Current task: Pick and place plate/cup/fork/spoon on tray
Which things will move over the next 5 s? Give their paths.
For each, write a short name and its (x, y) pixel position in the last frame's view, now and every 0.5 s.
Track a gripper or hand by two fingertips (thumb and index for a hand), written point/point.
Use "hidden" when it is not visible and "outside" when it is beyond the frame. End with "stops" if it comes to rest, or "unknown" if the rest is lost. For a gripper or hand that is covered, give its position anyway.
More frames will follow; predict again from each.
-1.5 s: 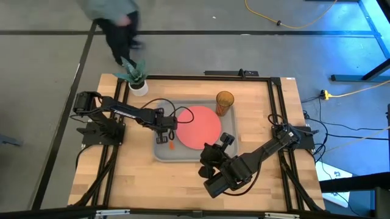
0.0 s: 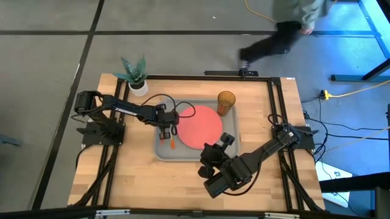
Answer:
human hand: (311, 32)/(305, 35) (337, 35)/(335, 39) (364, 39)/(364, 43) (370, 31)/(373, 36) outside outside outside outside outside outside outside
robot's left gripper: (168, 123)/(168, 123) (168, 121)/(168, 121) (169, 118)/(169, 118) (170, 120)/(170, 120) (163, 146)/(163, 146) (163, 149)/(163, 149) (163, 148)/(163, 148) (162, 150)/(162, 150) (161, 152)/(161, 152) (160, 156)/(160, 156) (160, 152)/(160, 152)
robot's right gripper: (205, 144)/(206, 144) (205, 144)/(206, 144) (205, 144)/(206, 143) (205, 144)/(206, 143) (211, 150)/(211, 150) (223, 148)/(223, 148) (221, 149)/(221, 149) (222, 152)/(222, 152) (221, 153)/(221, 153) (223, 158)/(223, 158) (221, 154)/(221, 154)

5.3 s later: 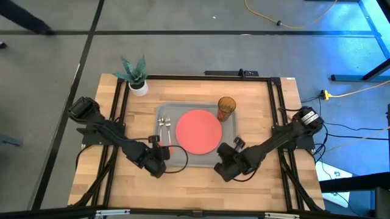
robot's left gripper: (164, 154)/(164, 154) (161, 145)/(161, 145) (144, 131)/(144, 131) (127, 130)/(127, 130) (125, 135)/(125, 135) (134, 145)/(134, 145) (140, 151)/(140, 151) (141, 155)/(141, 155) stops
robot's right gripper: (221, 152)/(221, 152) (235, 133)/(235, 133) (248, 123)/(248, 122) (253, 130)/(253, 130) (258, 136)/(258, 136) (254, 144)/(254, 144) (252, 147)/(252, 147) stops

